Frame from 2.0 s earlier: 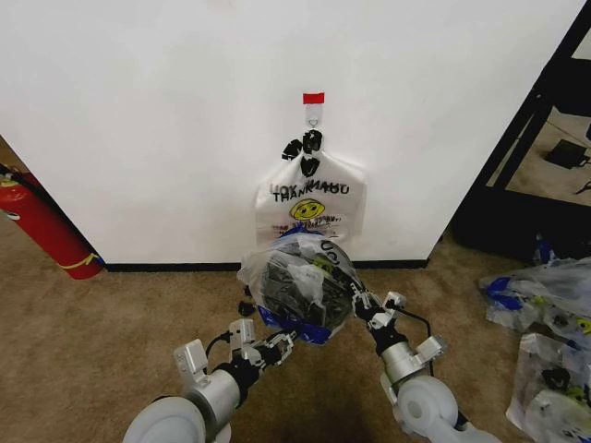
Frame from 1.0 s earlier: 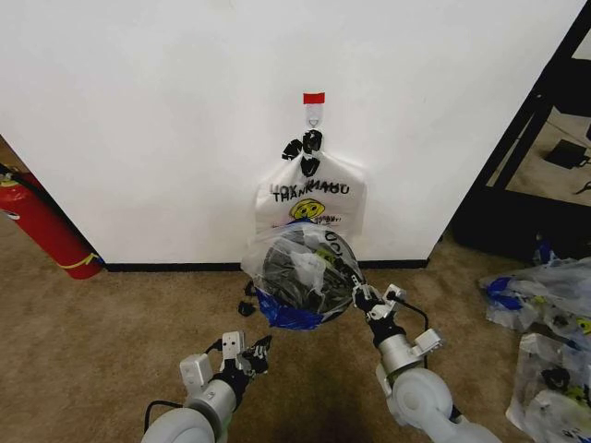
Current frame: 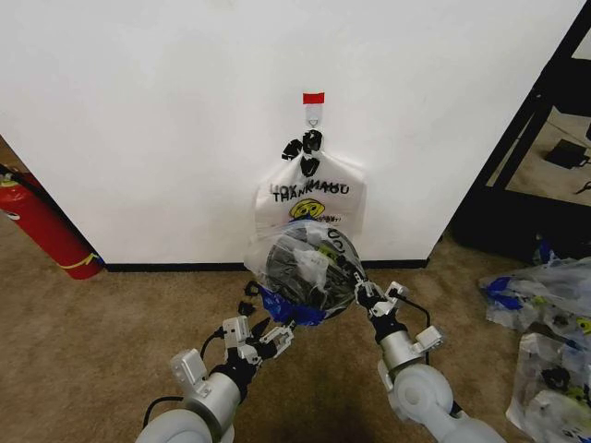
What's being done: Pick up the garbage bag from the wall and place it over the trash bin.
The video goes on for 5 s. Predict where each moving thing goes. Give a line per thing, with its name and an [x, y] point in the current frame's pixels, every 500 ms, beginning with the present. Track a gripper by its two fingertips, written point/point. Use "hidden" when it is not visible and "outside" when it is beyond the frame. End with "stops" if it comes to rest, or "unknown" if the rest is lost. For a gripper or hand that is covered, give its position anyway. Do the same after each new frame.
clear garbage bag with blue handles: [304, 270] [303, 270] [303, 268] [303, 267] [305, 264] [300, 271] [297, 284] [305, 293] [306, 299] [297, 304] [293, 306]
green mesh trash bin with red base: [309, 275] [309, 275] [309, 276] [308, 274] [308, 270] [303, 274] [302, 288] [310, 298] [311, 304] [302, 309] [298, 309]
robot's left gripper: [270, 321]/[296, 315] [275, 312]/[302, 304] [288, 310]/[298, 306] [288, 309]/[289, 309] [292, 321]/[292, 321] [268, 315]/[268, 315] [257, 331]/[258, 331] [209, 279]/[229, 281] [277, 300]/[305, 306] [298, 300]/[305, 303] [287, 305]/[288, 305]
robot's right gripper: [355, 264]/[354, 264] [354, 263]/[353, 263] [353, 264]/[353, 264] [354, 262]/[353, 262] [355, 258]/[355, 258] [350, 262]/[350, 262] [347, 268]/[346, 268] [352, 289]/[352, 290] [352, 285]/[352, 285] [337, 291]/[337, 291] [337, 291]/[337, 291]

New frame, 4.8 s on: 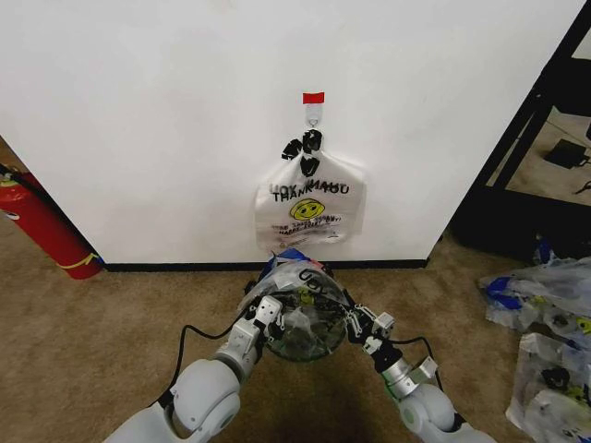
clear garbage bag with blue handles: [295, 305] [288, 306] [283, 309] [279, 314] [275, 318] [273, 321] [275, 322] [277, 322] [279, 329] [273, 331] [271, 327]
green mesh trash bin with red base: [301, 309] [294, 309] [288, 312] [283, 316] [280, 320] [279, 322] [280, 323] [282, 324] [285, 327] [279, 331] [276, 328]
robot's left gripper: [285, 300]/[285, 300] [291, 310]/[291, 310] [291, 307]/[291, 307] [276, 305]/[276, 305] [268, 302]/[269, 302] [297, 306]/[297, 307] [281, 294]/[281, 294] [300, 305]/[300, 305] [296, 304]/[296, 304] [286, 294]/[286, 294] [302, 308]/[303, 308]
robot's right gripper: [337, 292]/[337, 292] [334, 290]/[334, 290] [325, 293]/[325, 293] [321, 297]/[320, 298] [321, 299]/[321, 300] [314, 305]/[314, 305] [316, 306]/[315, 307] [317, 305]/[317, 305] [322, 306]/[321, 306] [315, 313]/[315, 314] [311, 308]/[311, 308]

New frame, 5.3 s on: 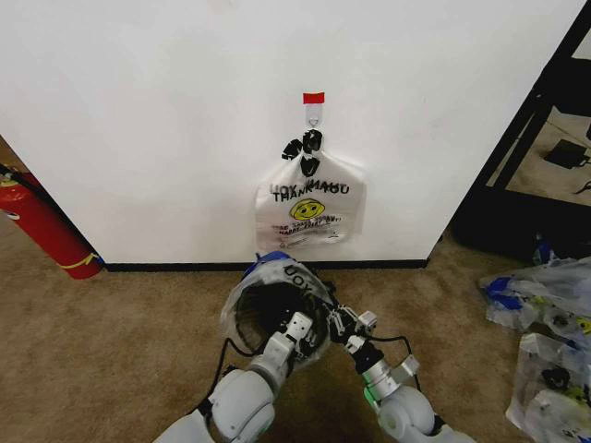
clear garbage bag with blue handles: [278, 310] [296, 290] [307, 279] [303, 279] [299, 281] [298, 280] [301, 284] [304, 288] [306, 312] [307, 329] [305, 329]
green mesh trash bin with red base: [282, 312] [299, 291] [309, 279] [305, 279] [301, 281] [300, 281] [303, 285] [306, 290] [307, 314] [308, 331] [306, 331]
robot's left gripper: [309, 314]/[317, 319] [243, 285]/[275, 300] [249, 336]/[286, 351] [261, 326]/[295, 338] [277, 325]/[293, 331] [287, 330]/[287, 330] [279, 330]/[283, 332] [239, 308]/[257, 323] [214, 250]/[249, 256] [248, 279]/[279, 284] [234, 275]/[265, 278]
robot's right gripper: [320, 292]/[320, 292] [347, 274]/[347, 274] [353, 268]/[353, 268] [350, 269]/[350, 269] [345, 270]/[345, 270] [344, 270]/[343, 270] [342, 274]/[342, 274] [351, 272]/[351, 272] [345, 291]/[345, 291] [347, 303]/[346, 303] [342, 308]/[342, 309]

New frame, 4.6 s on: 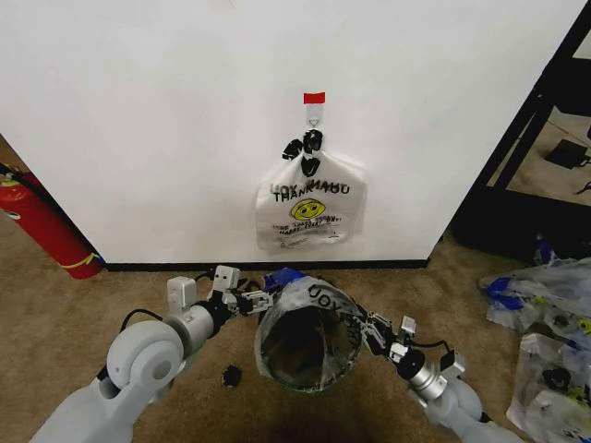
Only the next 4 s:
clear garbage bag with blue handles: [307, 331] [304, 328] [301, 325] [298, 324] [295, 314] [298, 315] [293, 318] stops
green mesh trash bin with red base: [308, 334] [305, 331] [301, 327] [299, 326] [295, 318] [297, 322] [293, 324] stops
robot's left gripper: [246, 280]/[277, 285] [231, 276]/[262, 279] [246, 267]/[277, 275] [240, 251]/[270, 256] [218, 263]/[255, 268] [221, 265]/[258, 269] [223, 266]/[259, 271] [223, 265]/[260, 271] [202, 243]/[243, 244]
robot's right gripper: [347, 304]/[347, 304] [341, 309]/[341, 310] [342, 299]/[342, 299] [342, 302]/[342, 302] [337, 291]/[337, 291] [337, 305]/[336, 305] [337, 307]/[330, 301] [345, 311]/[323, 303] [463, 260]/[412, 262]

